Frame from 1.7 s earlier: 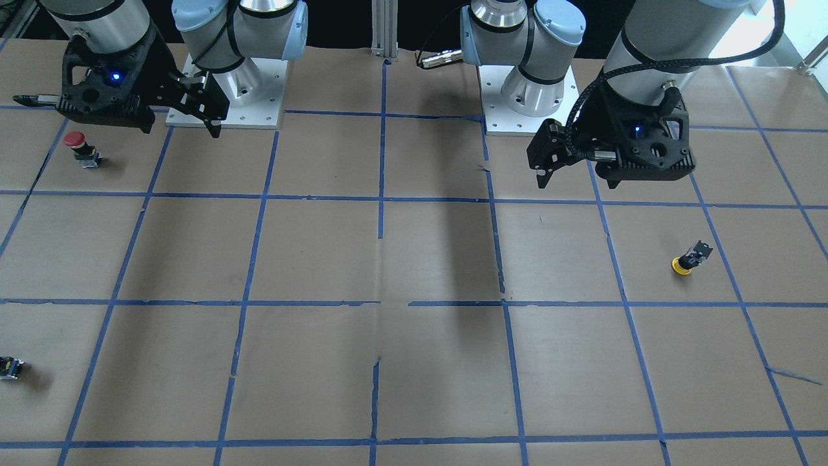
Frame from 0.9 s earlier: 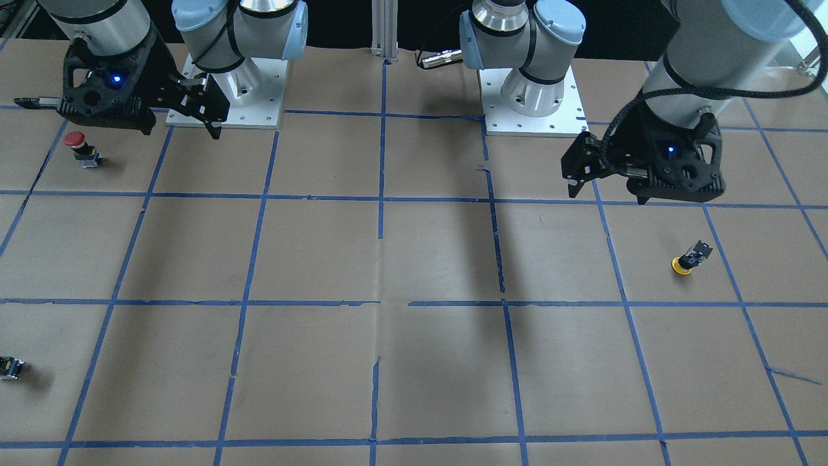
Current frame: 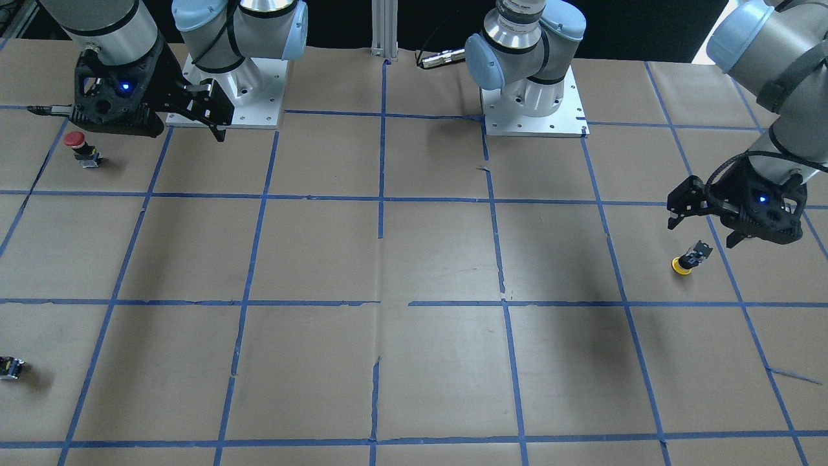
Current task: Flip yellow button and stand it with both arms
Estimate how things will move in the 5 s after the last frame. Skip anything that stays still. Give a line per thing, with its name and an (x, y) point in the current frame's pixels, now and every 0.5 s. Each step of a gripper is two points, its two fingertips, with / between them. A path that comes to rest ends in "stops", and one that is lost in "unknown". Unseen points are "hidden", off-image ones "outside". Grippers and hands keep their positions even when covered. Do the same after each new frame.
yellow push button: (691, 259) (691, 259) (691, 259) (690, 260) (690, 261) (659, 248) (580, 213) (501, 179) (435, 135) (382, 83) (370, 66)
robot's left gripper: (725, 241)/(671, 225) (730, 247)/(682, 229) (720, 256)/(677, 233) (712, 260)/(680, 240) (699, 260)/(684, 250) (693, 260)/(678, 250) (613, 234)/(600, 222) (515, 191)/(503, 177) (438, 142)/(428, 127) (390, 93)/(385, 74) (385, 73)/(384, 52)
robot's right gripper: (220, 137)/(159, 133) (220, 137)/(159, 132) (220, 137)/(159, 132) (220, 137)/(160, 132) (220, 137)/(160, 132) (220, 139)/(160, 134) (214, 152)/(152, 146) (228, 167)/(176, 156) (252, 177)/(220, 158) (268, 177)/(252, 149) (280, 150)/(276, 117)

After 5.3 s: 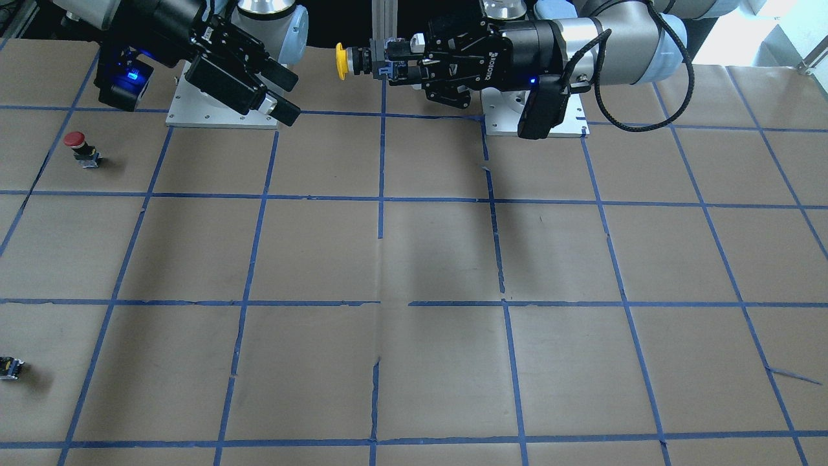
yellow push button: (370, 61) (370, 60) (370, 60) (370, 60) (370, 60) (368, 62) (363, 67) (352, 76) (280, 121) (201, 161) (122, 201)
robot's left gripper: (387, 76)/(386, 55) (387, 76)/(387, 55) (387, 75)/(386, 54) (386, 75)/(386, 53) (387, 76)/(386, 55) (387, 77)/(386, 55) (388, 81)/(387, 54) (408, 105)/(403, 50) (470, 158)/(456, 121) (539, 210)/(504, 197) (598, 228)/(542, 225)
robot's right gripper: (297, 116)/(296, 84) (336, 92)/(333, 58) (351, 85)/(348, 50) (345, 92)/(343, 56) (348, 89)/(345, 55) (353, 83)/(351, 64) (352, 83)/(351, 65) (330, 98)/(331, 80) (257, 142)/(255, 127) (172, 174)/(161, 166) (104, 209)/(84, 207)

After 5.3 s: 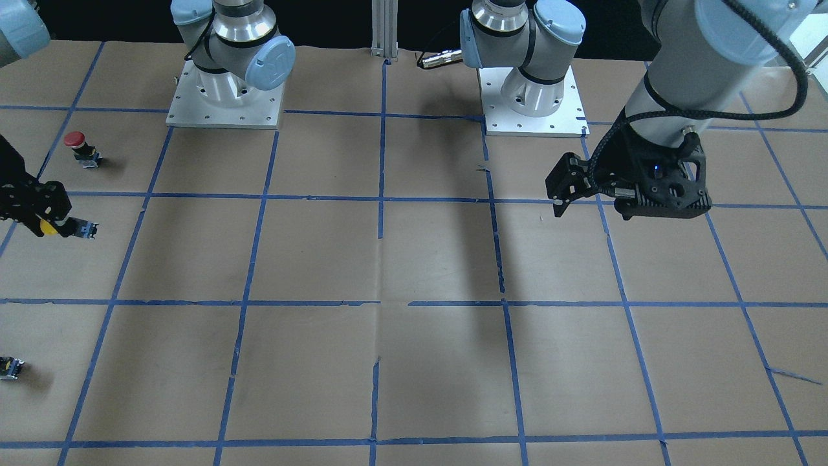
yellow push button: (70, 228) (38, 246) (28, 253) (37, 252) (43, 250) (47, 248) stops
robot's left gripper: (620, 215)/(559, 213) (624, 195)/(561, 191) (620, 189)/(557, 185) (625, 180)/(561, 177) (630, 180)/(566, 177) (635, 179)/(572, 178) (636, 177)/(573, 176) (636, 173)/(573, 172) (641, 168)/(578, 167) (648, 165)/(586, 166) (646, 163)/(585, 166)
robot's right gripper: (66, 233)/(43, 233) (27, 257)/(2, 258) (29, 257)/(3, 259) (38, 255)/(12, 256) (49, 254)/(24, 255) (53, 252)/(27, 254) (59, 242)/(7, 243) (29, 220)/outside (57, 199)/outside (158, 147)/(98, 144) (223, 128)/(162, 127)

